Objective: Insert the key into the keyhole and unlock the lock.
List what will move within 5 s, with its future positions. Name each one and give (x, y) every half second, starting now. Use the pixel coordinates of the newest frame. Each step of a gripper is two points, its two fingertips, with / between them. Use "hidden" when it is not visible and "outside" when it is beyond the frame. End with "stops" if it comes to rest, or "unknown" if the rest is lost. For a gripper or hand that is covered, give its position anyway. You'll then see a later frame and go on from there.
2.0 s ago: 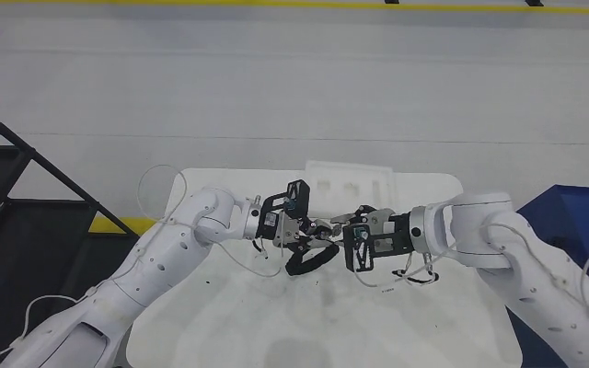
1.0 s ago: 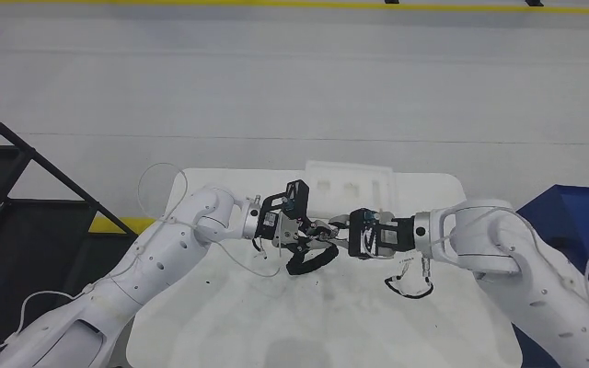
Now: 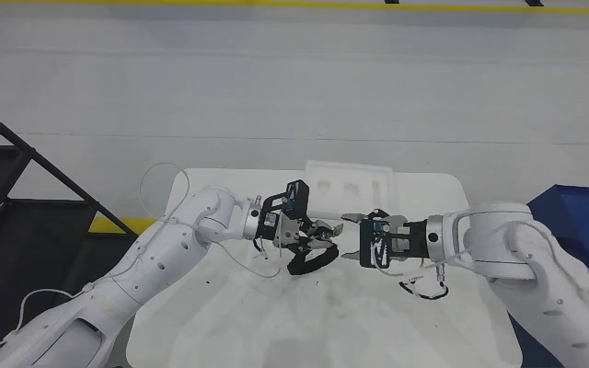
silver keys on a ring: (337, 230) (338, 232) (338, 233) (337, 235) (337, 236) (339, 234) (340, 233) (339, 233) (337, 229) (333, 224) (325, 218)
robot's right gripper: (343, 260)/(344, 215) (337, 244)/(337, 224) (333, 240)/(332, 230) (332, 241)/(333, 231) (334, 248)/(336, 233) (342, 248)/(342, 219) (333, 237)/(333, 231) (331, 238)/(331, 232) (337, 272)/(342, 205) (335, 295)/(333, 221) (333, 299)/(324, 227)

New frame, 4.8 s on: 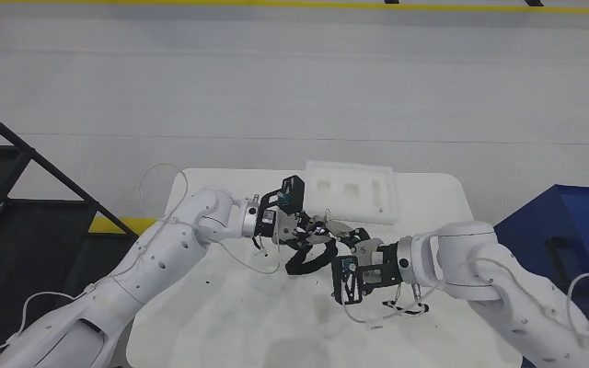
black chain lock: (311, 250) (312, 249) (320, 244) (325, 248) (330, 253) (335, 258) (337, 255) (338, 252) (340, 249) (334, 252) (318, 247)
silver keys on a ring: (328, 217) (321, 219) (319, 219) (317, 217) (314, 215) (312, 213) (314, 211) (315, 209) (317, 206) (331, 210) (336, 220)
robot's left gripper: (332, 232)/(332, 234) (331, 229)/(331, 232) (333, 227)/(332, 229) (343, 230)/(343, 233) (339, 226)/(338, 229) (334, 207)/(334, 237) (323, 190)/(323, 253) (332, 203)/(330, 262) (345, 224)/(345, 234) (340, 223)/(340, 224) (332, 230)/(332, 232)
robot's right gripper: (334, 299)/(327, 227) (332, 283)/(334, 211) (341, 273)/(351, 213) (327, 254)/(331, 225) (328, 245)/(328, 243) (332, 244)/(332, 242) (337, 237)/(337, 235) (339, 232)/(339, 230) (339, 232)/(340, 230) (338, 235)/(338, 233) (350, 262)/(357, 206)

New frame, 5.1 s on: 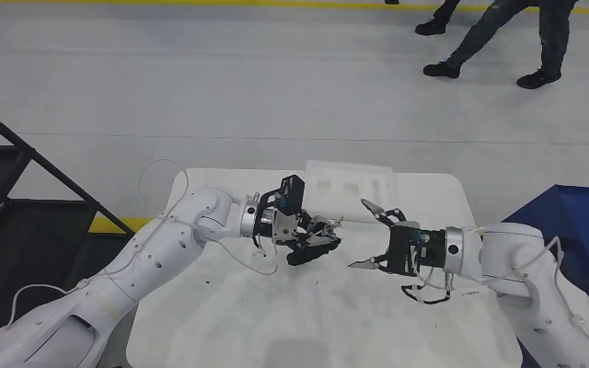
black chain lock: (314, 246) (322, 258) (319, 254) (318, 255) (319, 256) (321, 257) (321, 256) (325, 256) (319, 257) (311, 260) (310, 261)
silver keys on a ring: (337, 223) (341, 226) (339, 227) (339, 228) (342, 231) (342, 232) (342, 233) (339, 226) (322, 219) (307, 236) (308, 244)
robot's left gripper: (333, 233)/(333, 235) (336, 236)/(336, 238) (336, 235)/(336, 236) (336, 237)/(336, 239) (340, 240)/(340, 242) (340, 240)/(340, 242) (339, 237)/(339, 239) (337, 233)/(337, 234) (321, 225)/(321, 227) (295, 235)/(297, 242) (288, 187)/(297, 238)
robot's right gripper: (350, 270)/(359, 203) (341, 286)/(342, 212) (341, 290)/(337, 219) (344, 279)/(344, 206) (336, 246)/(337, 226) (333, 235)/(333, 234) (336, 237)/(336, 236) (337, 245)/(342, 226) (361, 271)/(375, 209) (360, 274)/(369, 215) (362, 263)/(366, 207)

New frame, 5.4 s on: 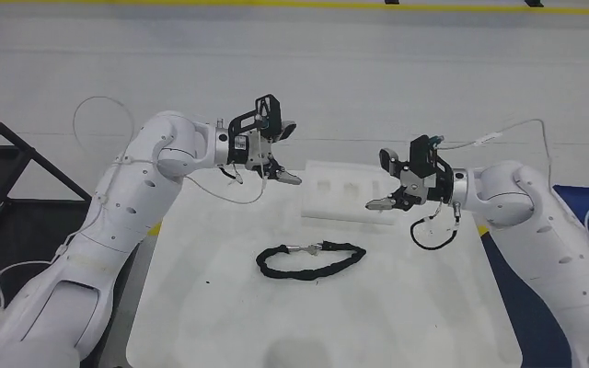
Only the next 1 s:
robot's left gripper: (293, 126)/(301, 184) (305, 115)/(310, 170) (305, 115)/(310, 170)
robot's right gripper: (367, 210)/(374, 158) (378, 179)/(388, 128) (378, 179)/(388, 128)

